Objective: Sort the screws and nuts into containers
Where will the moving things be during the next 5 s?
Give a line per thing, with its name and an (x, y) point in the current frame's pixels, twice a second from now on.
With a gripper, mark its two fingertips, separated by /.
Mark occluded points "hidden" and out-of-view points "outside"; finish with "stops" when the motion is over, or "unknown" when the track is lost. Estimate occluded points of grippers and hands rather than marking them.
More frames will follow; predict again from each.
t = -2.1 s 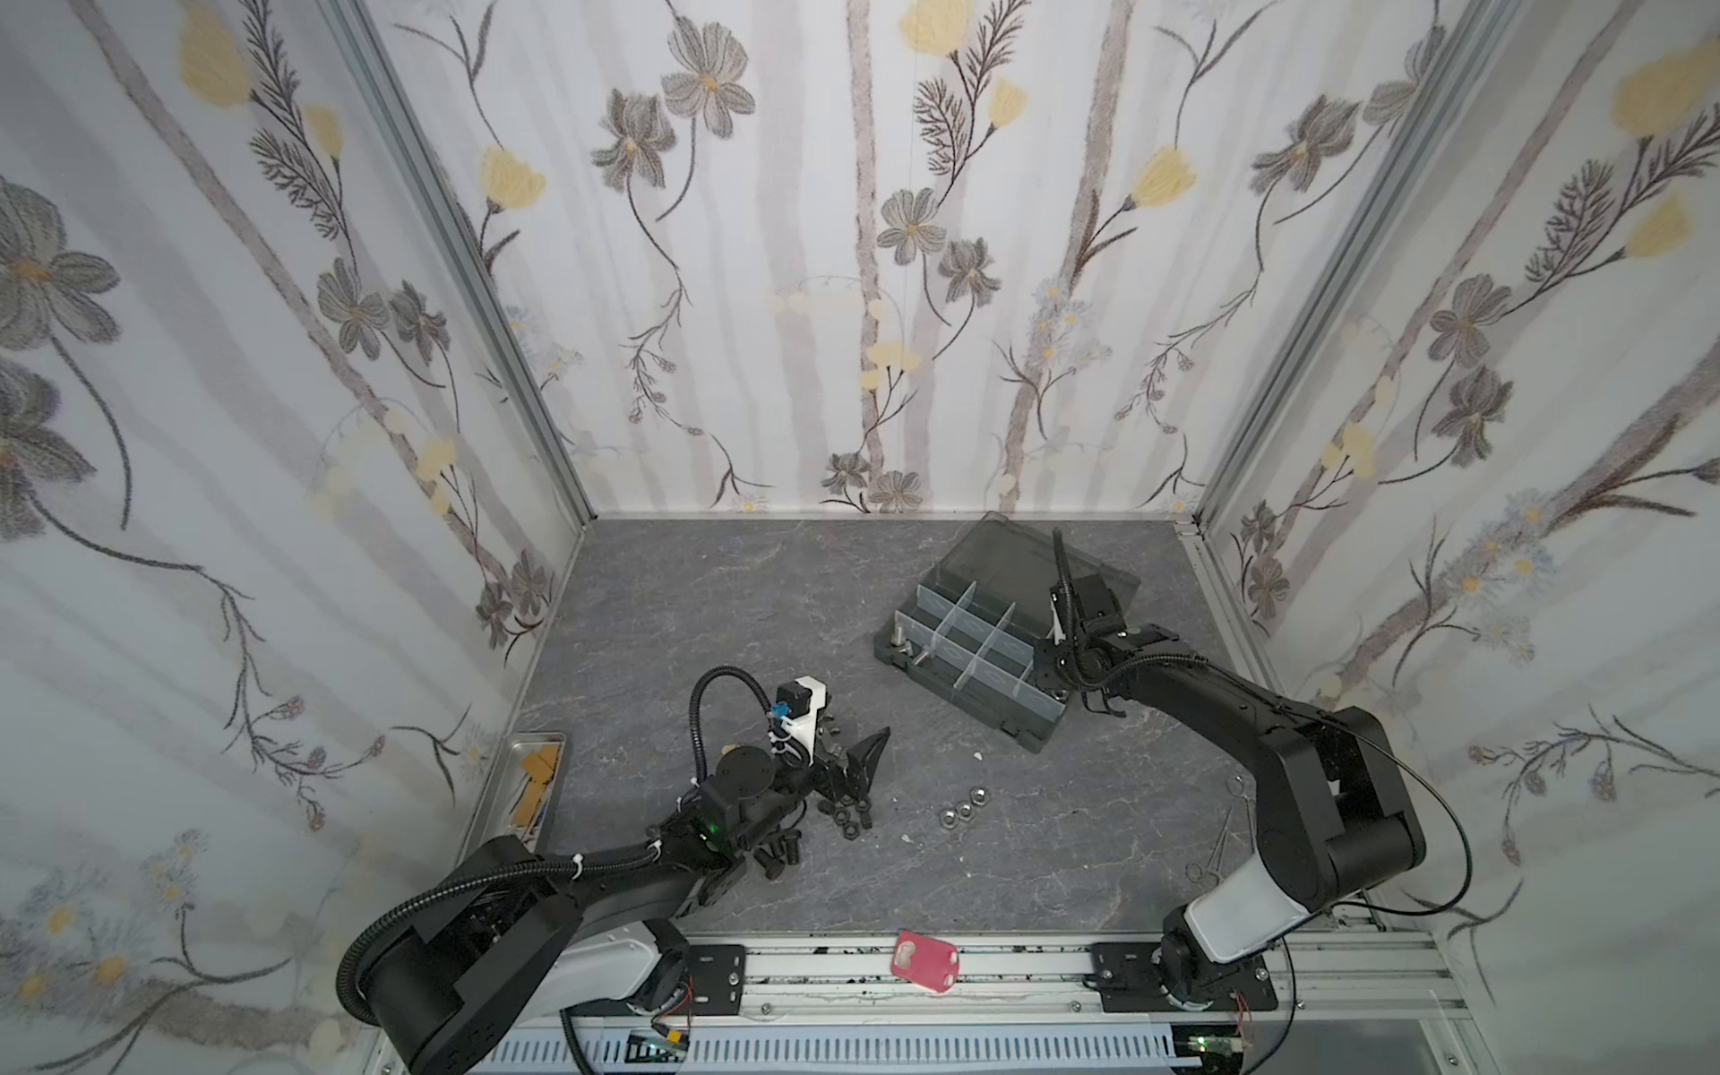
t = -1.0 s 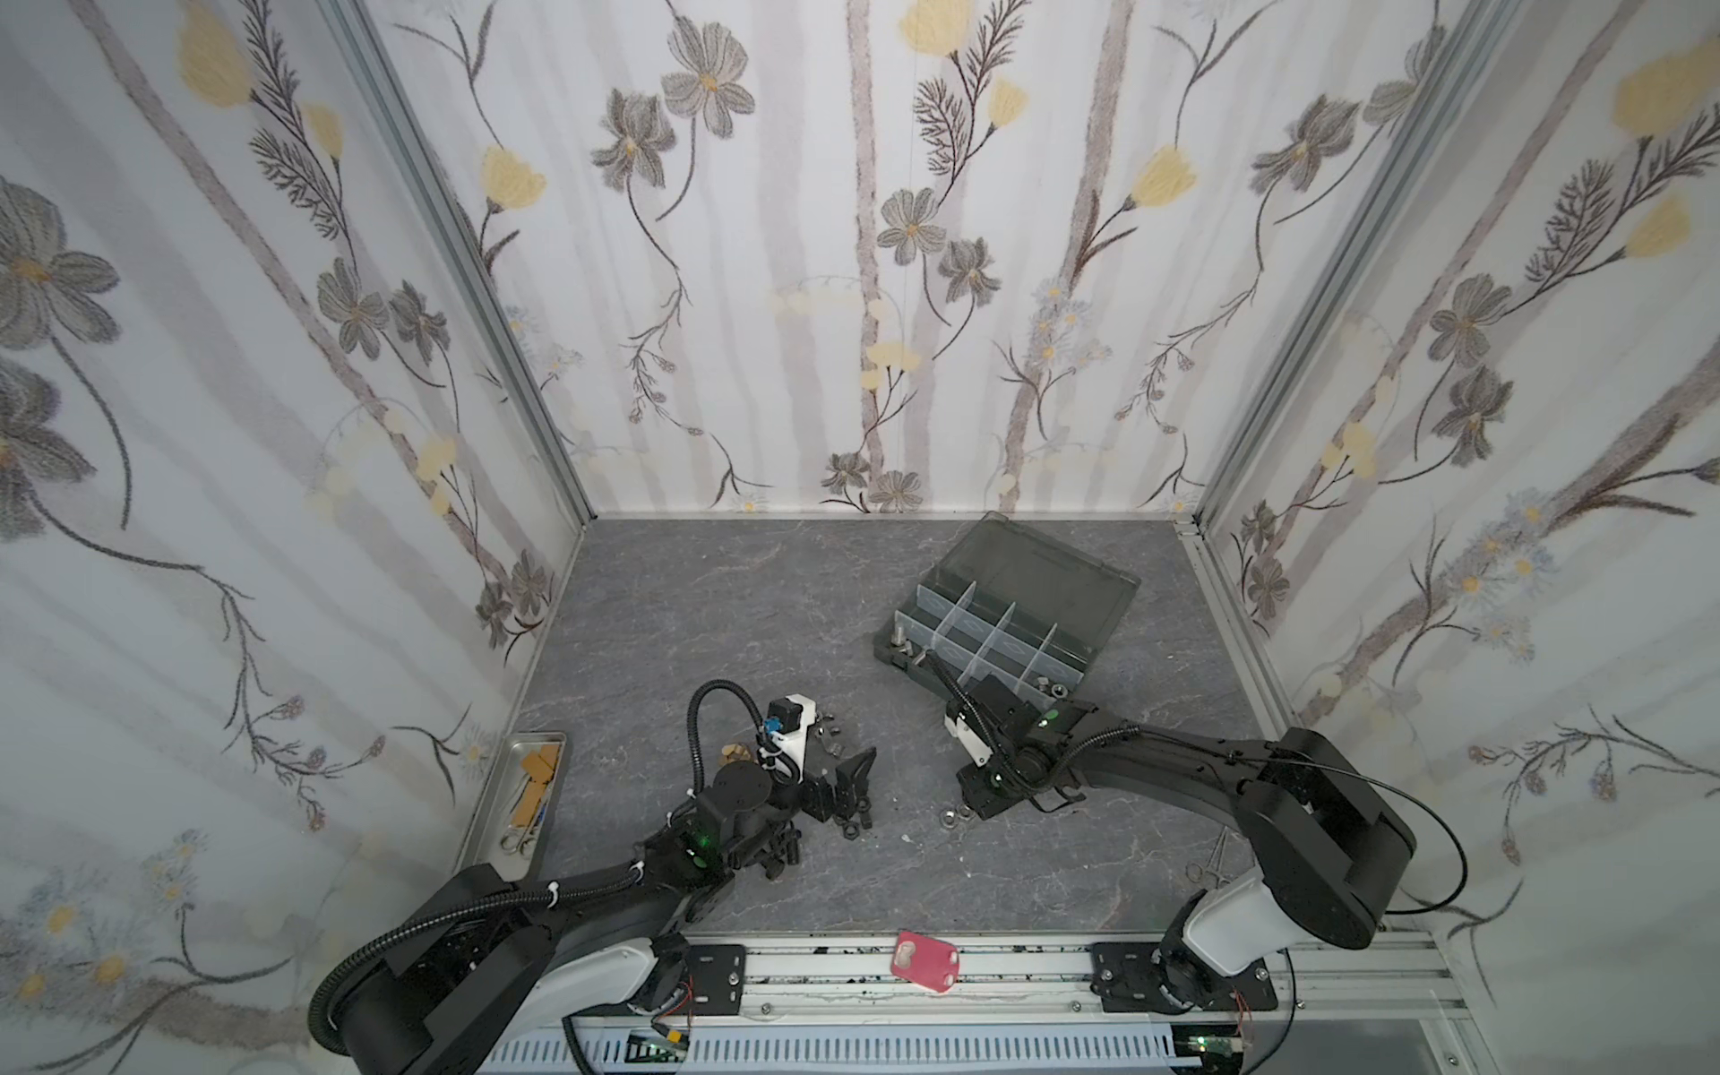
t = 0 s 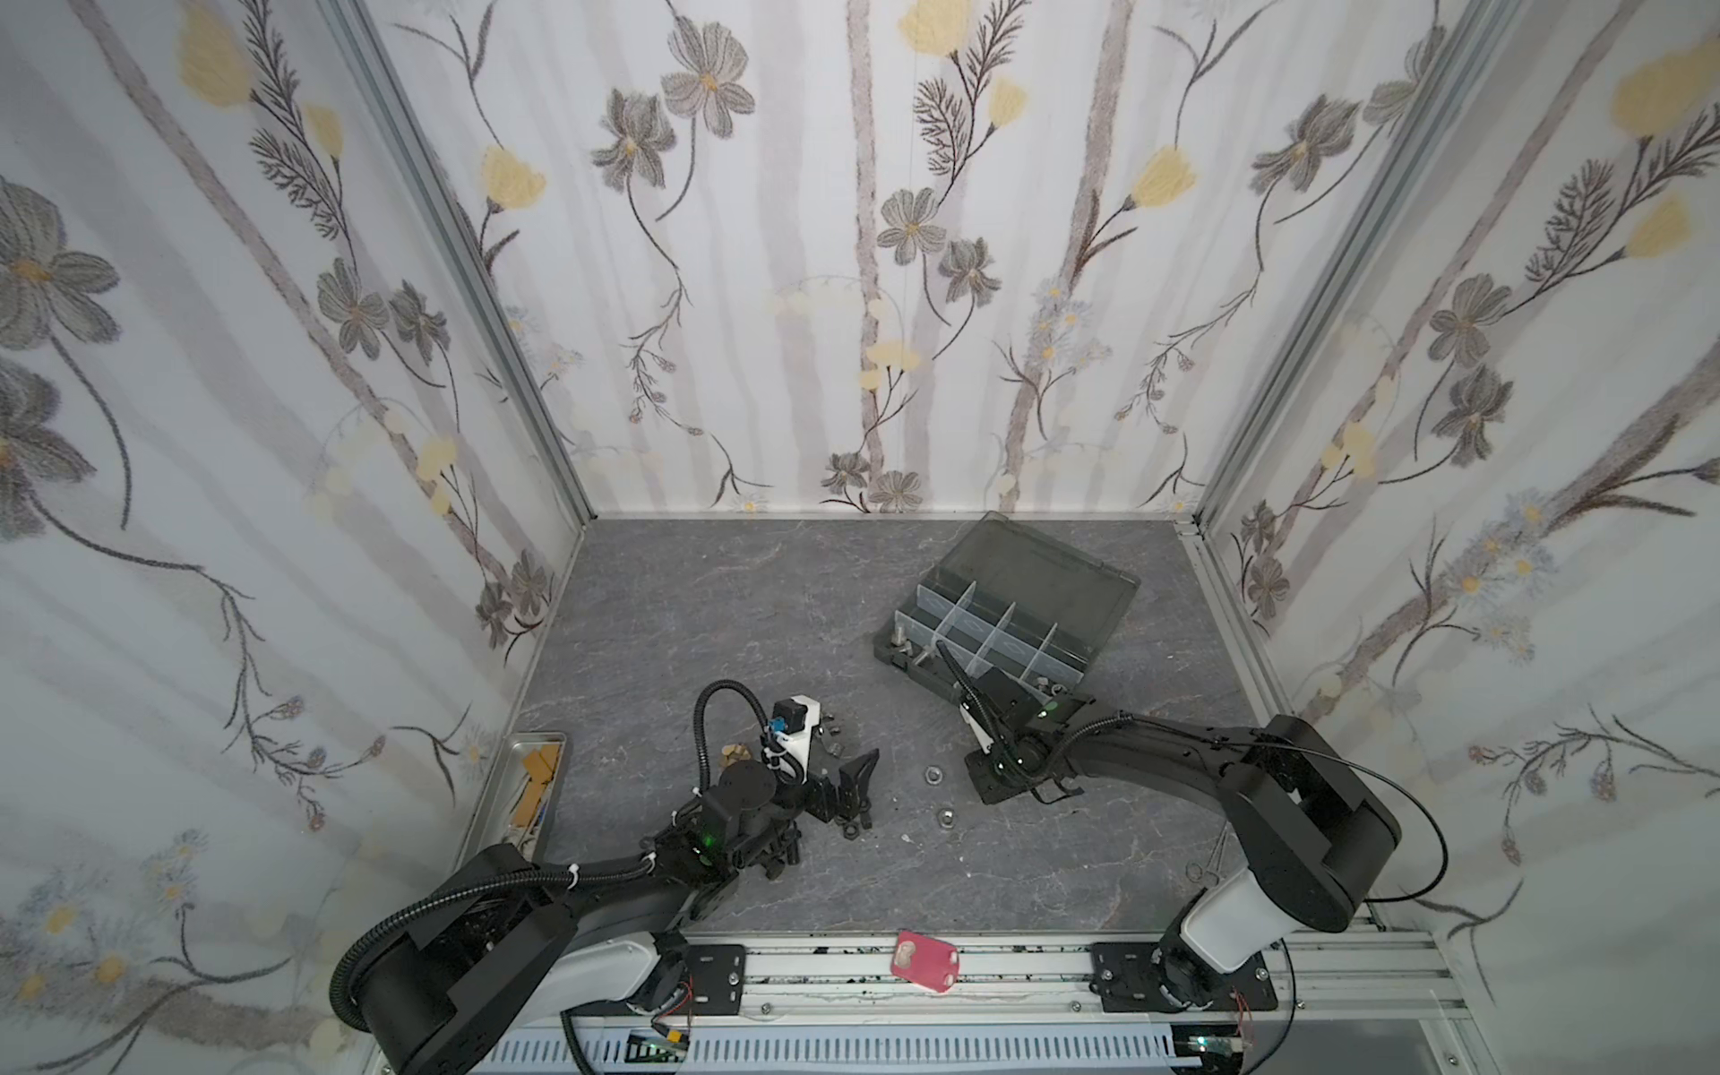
left gripper: (836, 769)/(879, 747) (869, 752)/(912, 731) (889, 734)/(934, 716) (879, 742)/(924, 722) (846, 761)/(889, 737) (829, 777)/(873, 756) (833, 775)/(876, 754) (853, 755)/(897, 734) (894, 729)/(939, 712) (909, 727)/(952, 715) (891, 742)/(936, 727)
right gripper: (976, 790)/(984, 801) (988, 720)/(996, 728) (1035, 683)/(1044, 691) (1027, 686)/(1040, 698) (954, 726)/(971, 744) (916, 786)/(936, 806) (916, 773)/(931, 788) (935, 728)/(945, 739) (989, 671)/(997, 681) (1033, 680)/(1042, 690) (1006, 692)/(1018, 706)

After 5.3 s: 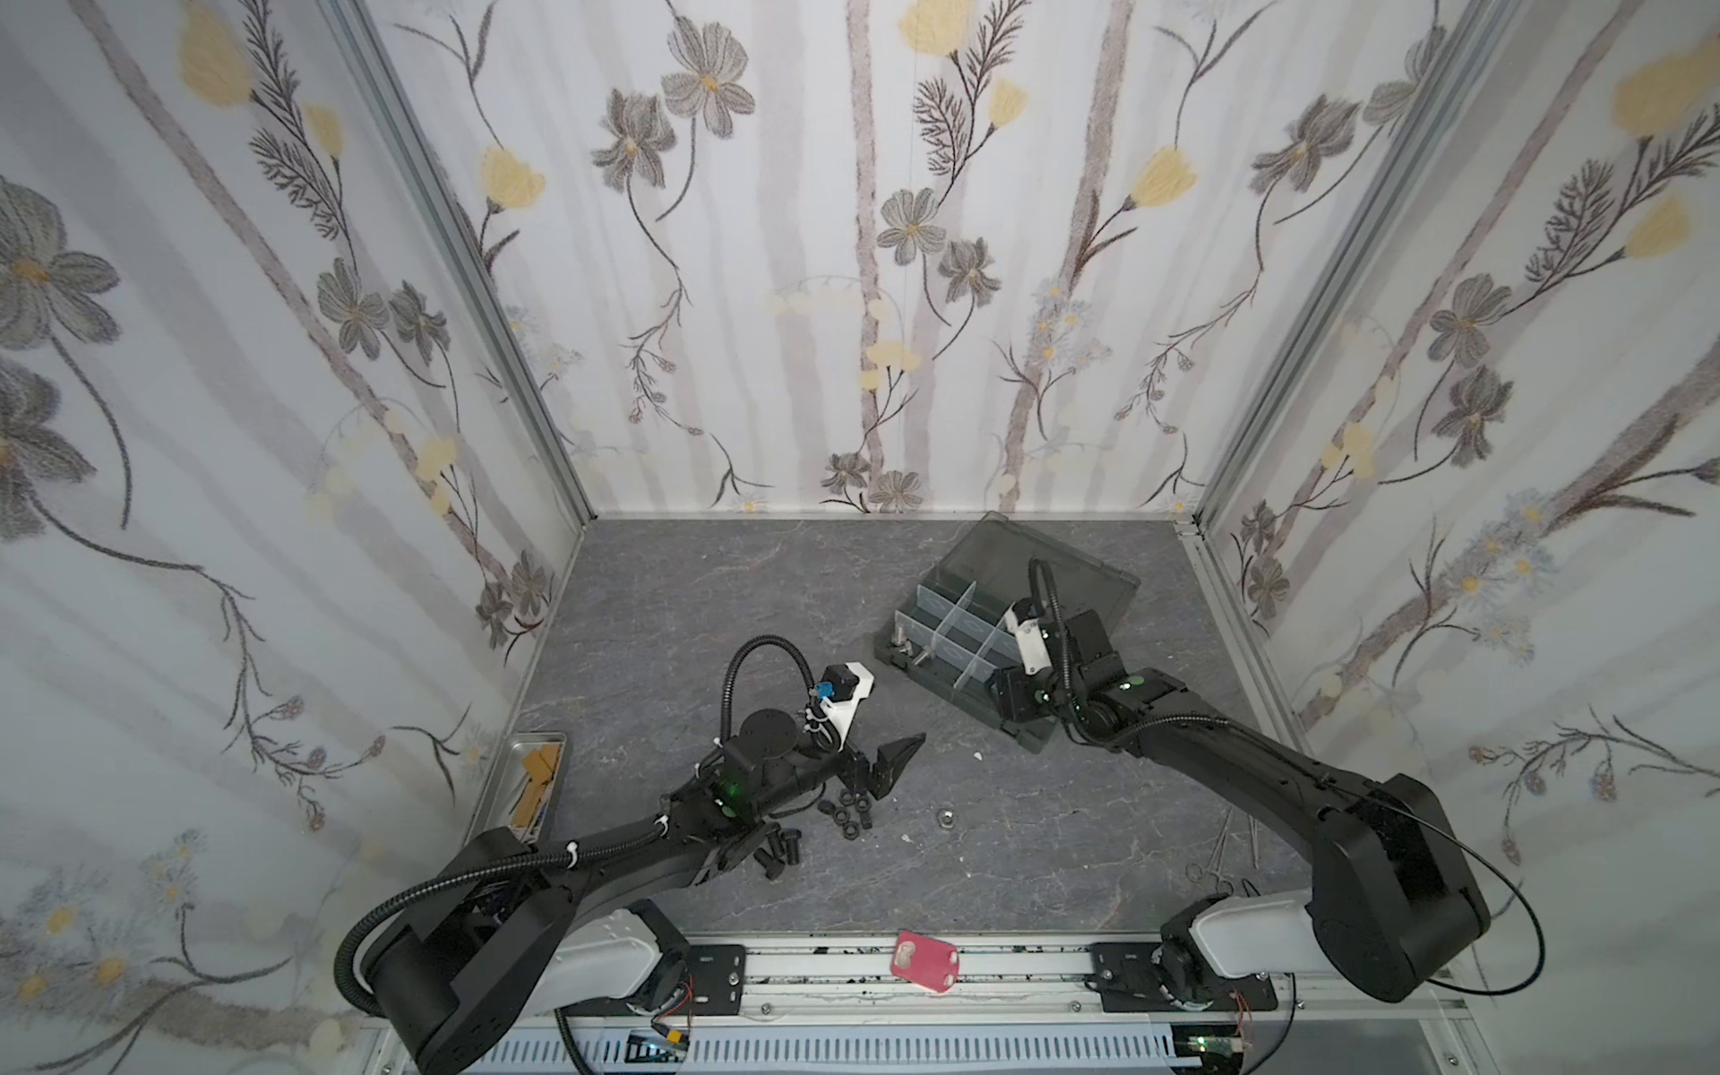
silver hex nut: (946, 814) hidden hidden hidden hidden hidden hidden hidden hidden hidden (1059, 685)
left gripper: (881, 750)/(927, 734) (873, 766)/(906, 767) (865, 779)/(890, 792) (866, 779)/(890, 790) (868, 779)/(894, 785) (874, 746)/(911, 735) (933, 658)/(957, 664) (938, 658)/(959, 664) (924, 656)/(946, 658) (865, 697)/(890, 693) (806, 739)/(834, 728)
right gripper: (992, 699)/(1005, 715) (957, 769)/(974, 787) (929, 823)/(948, 842) (929, 818)/(945, 834) (936, 810)/(947, 821) (950, 726)/(959, 737) (1024, 656)/(1032, 666) (1048, 669)/(1056, 677) (1040, 669)/(1053, 680) (954, 703)/(970, 716) (868, 736)/(886, 752)

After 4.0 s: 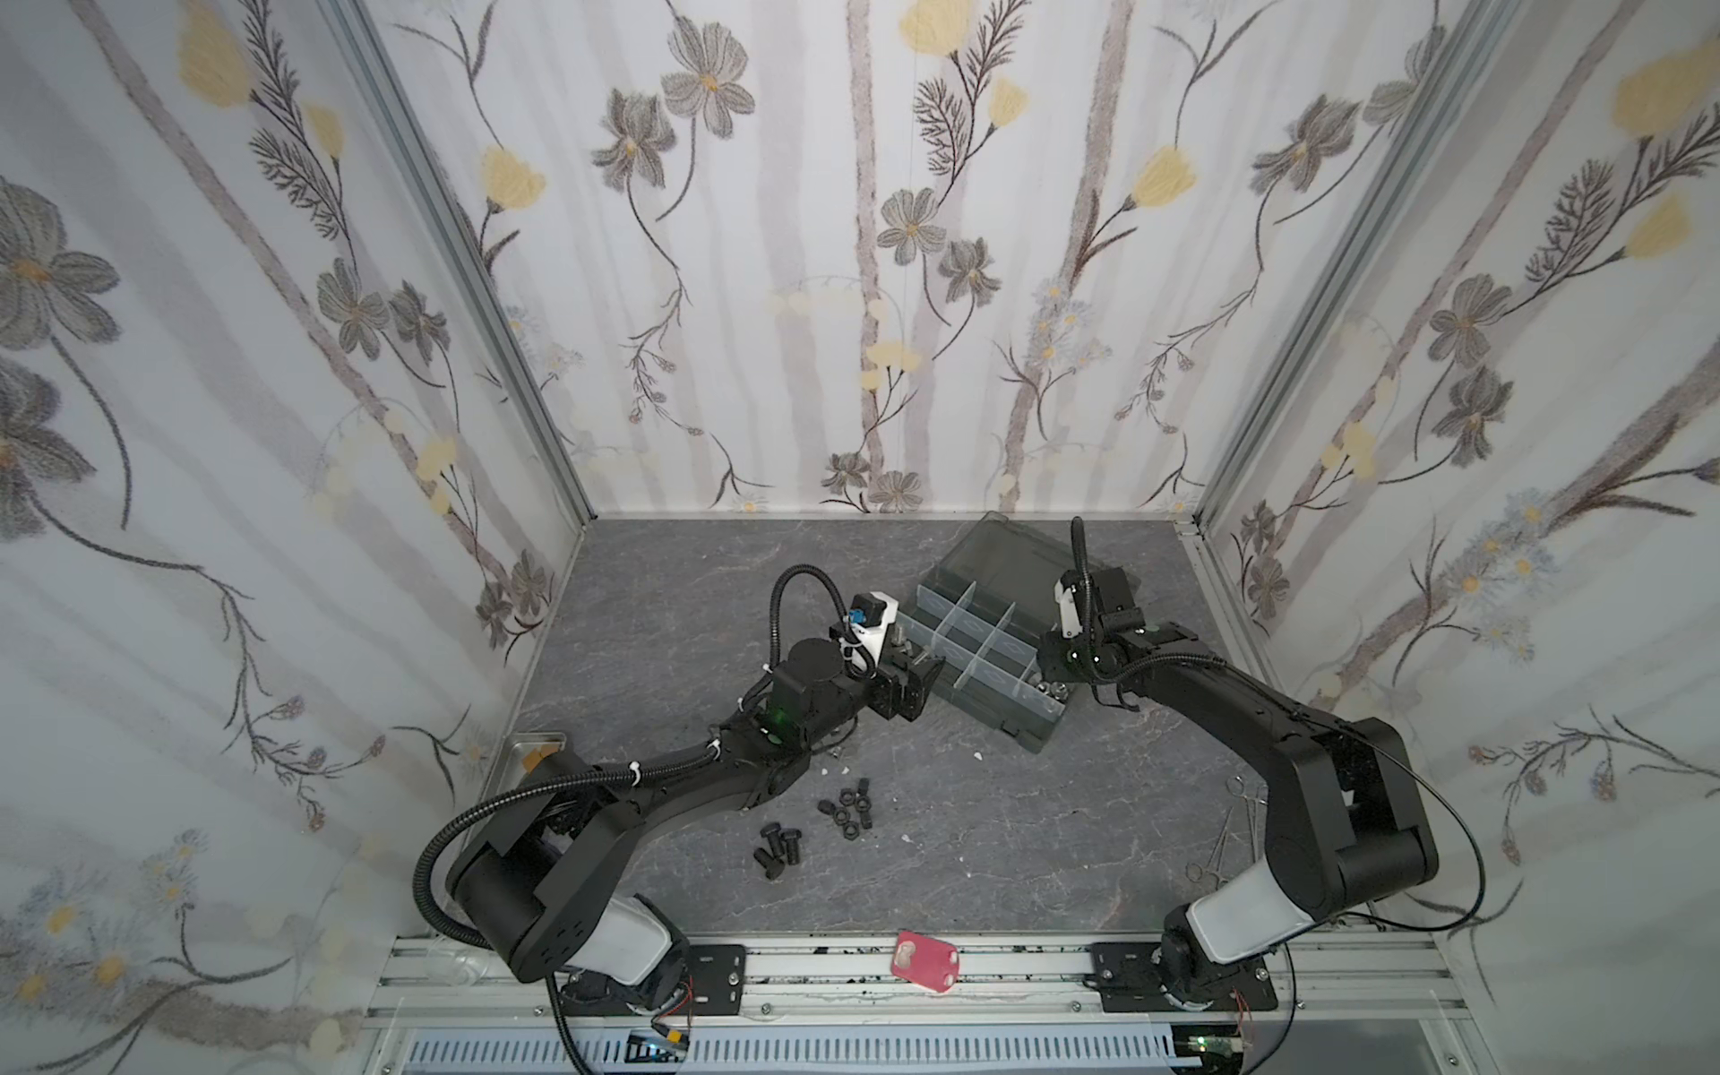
left gripper: (924, 656)/(946, 658) (865, 697)/(890, 693) (806, 739)/(834, 728) (786, 765)/(821, 748) (789, 774)/(829, 754) (787, 774)/(828, 752) (805, 744)/(844, 726) (818, 720)/(858, 704) (802, 746)/(843, 726) (790, 767)/(830, 746) (790, 769)/(830, 747)
right gripper: (1040, 669)/(1053, 680) (954, 703)/(970, 716) (868, 736)/(886, 752) (829, 751)/(847, 766) (825, 754)/(839, 766) (825, 753)/(836, 764) (854, 697)/(864, 706) (868, 668)/(880, 679) (842, 718)/(857, 733) (822, 755)/(838, 770) (817, 758)/(832, 771)

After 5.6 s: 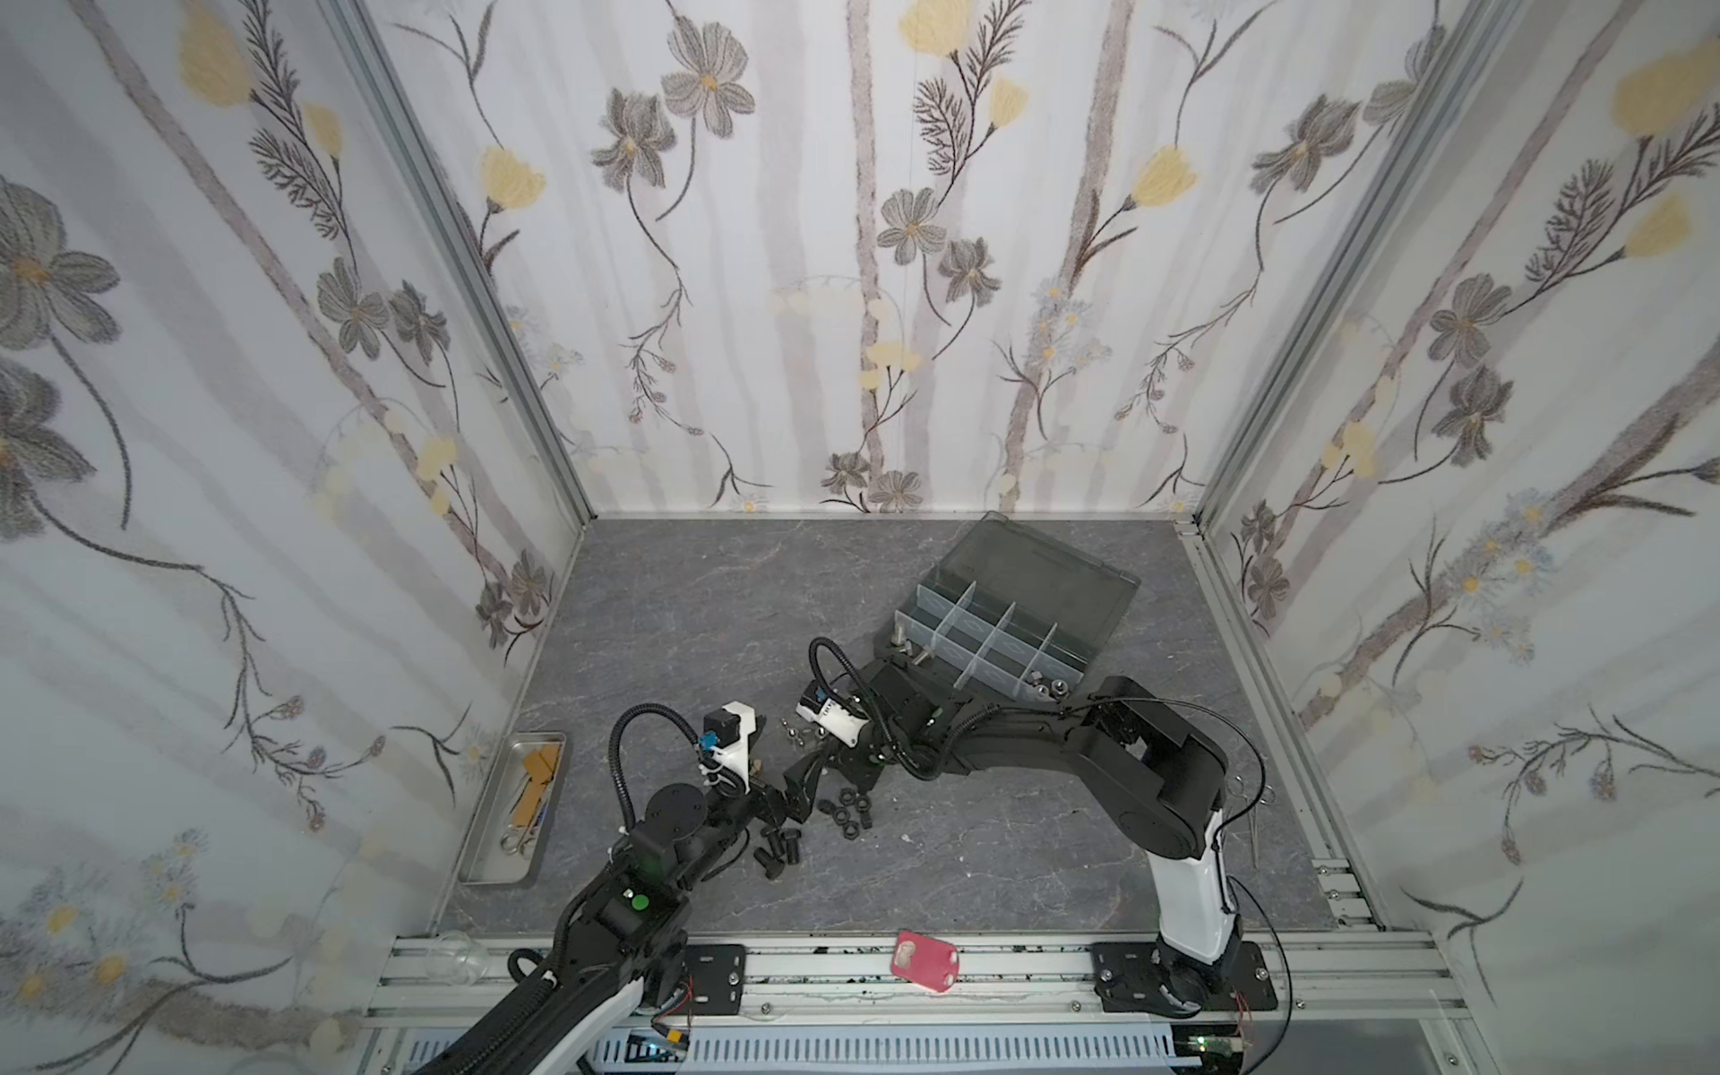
left gripper: (790, 769)/(830, 747) (798, 758)/(838, 736) (856, 707)/(890, 697) (914, 656)/(941, 658) (910, 657)/(937, 660) (903, 661)/(930, 661) (903, 661)/(930, 661) (900, 658)/(927, 658) (894, 658)/(921, 656) (891, 659)/(918, 656) (878, 669)/(906, 662)
right gripper: (817, 752)/(828, 763) (833, 699)/(841, 707) (904, 658)/(912, 668) (976, 618)/(984, 629) (991, 637)/(999, 647) (1000, 650)/(1008, 661) (997, 653)/(1008, 664) (986, 637)/(994, 648) (964, 630)/(973, 641) (962, 632)/(973, 646) (949, 632)/(963, 648)

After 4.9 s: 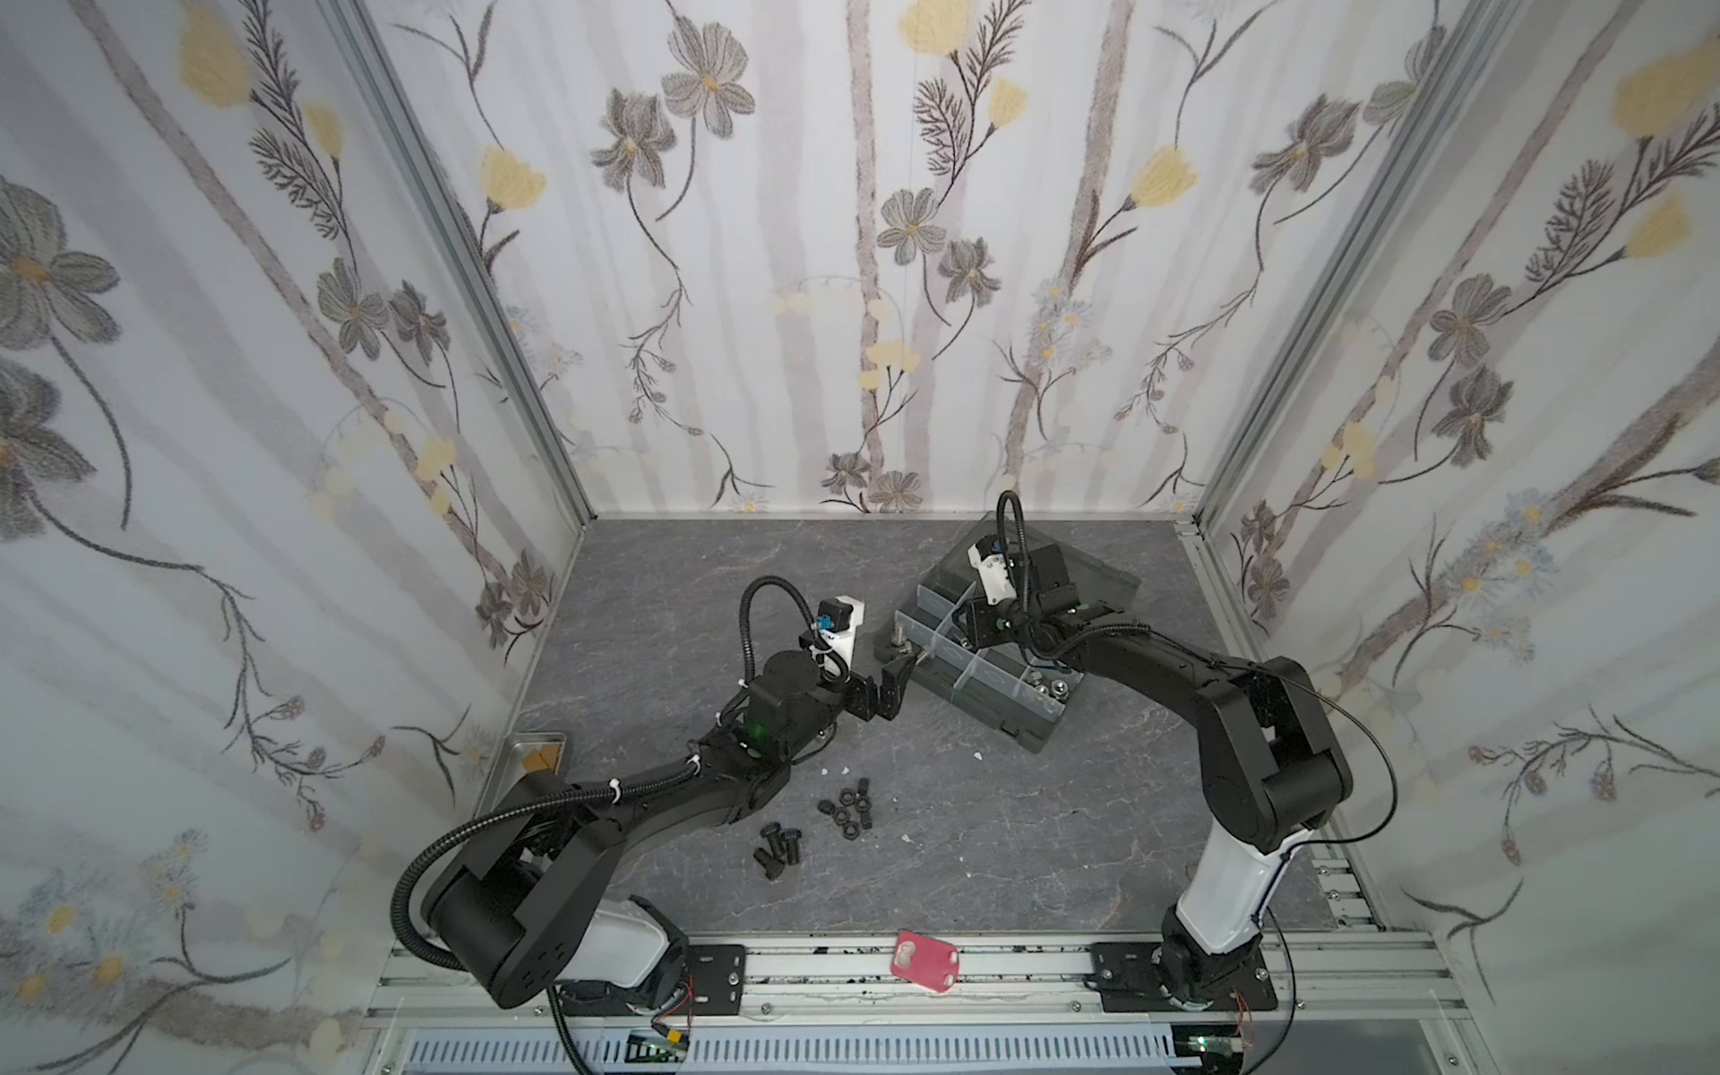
left gripper: (887, 661)/(914, 656) (822, 717)/(858, 701) (801, 748)/(837, 728) (794, 759)/(829, 736) (794, 761)/(829, 736) (795, 761)/(830, 736) (806, 739)/(841, 712) (867, 673)/(898, 662) (889, 654)/(916, 649) (884, 658)/(913, 652) (852, 684)/(884, 669)
right gripper: (959, 623)/(973, 640) (879, 684)/(897, 700) (832, 700)/(851, 716) (814, 714)/(829, 726) (814, 709)/(825, 719) (816, 699)/(825, 708) (836, 656)/(844, 664) (928, 622)/(937, 632) (963, 624)/(973, 637) (963, 624)/(976, 640) (913, 648)/(928, 662)

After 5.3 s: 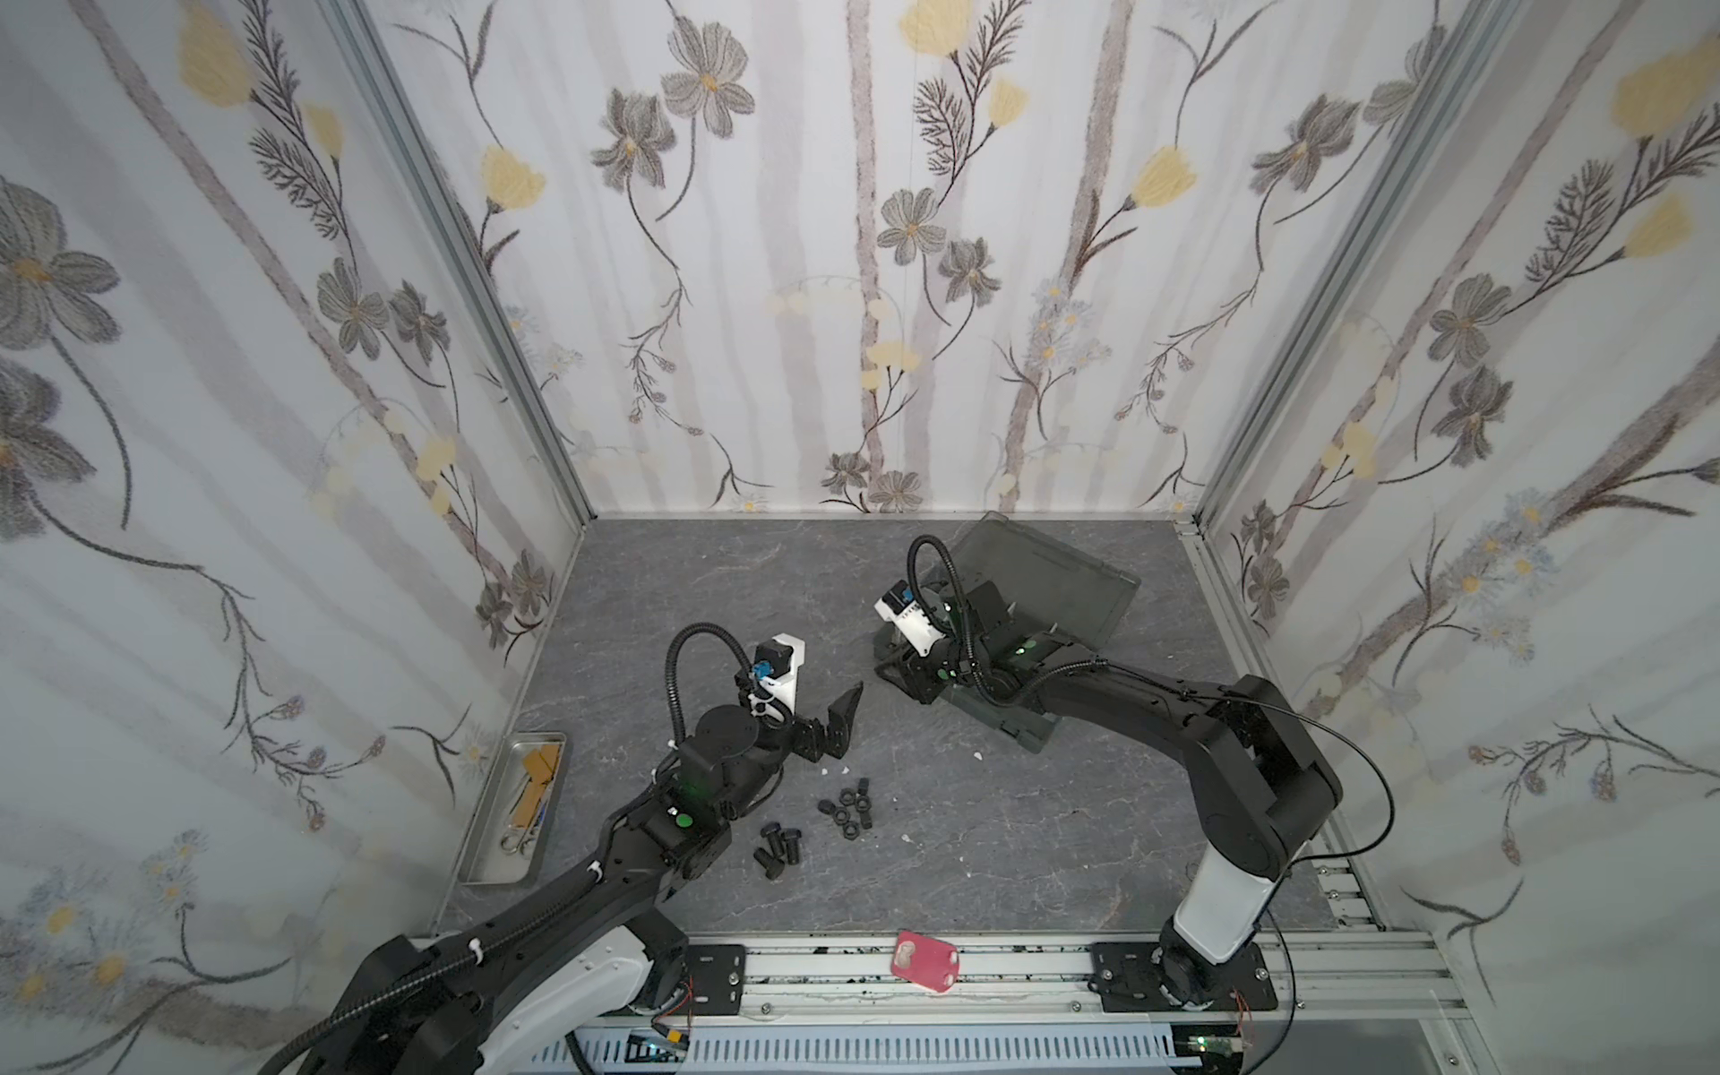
left gripper: (828, 704)/(863, 683) (801, 756)/(836, 732) (793, 771)/(828, 748) (794, 771)/(829, 749) (800, 765)/(835, 743) (809, 750)/(844, 723) (863, 672)/(898, 658) (879, 658)/(908, 650) (879, 661)/(908, 656) (851, 684)/(883, 676) (800, 728)/(835, 713)
right gripper: (873, 669)/(890, 683) (842, 718)/(860, 730) (818, 737)/(835, 750) (813, 740)/(823, 748) (826, 725)/(834, 733) (857, 680)/(865, 688) (922, 634)/(930, 642) (965, 637)/(973, 648) (963, 634)/(976, 648) (912, 654)/(928, 667) (819, 696)/(838, 709)

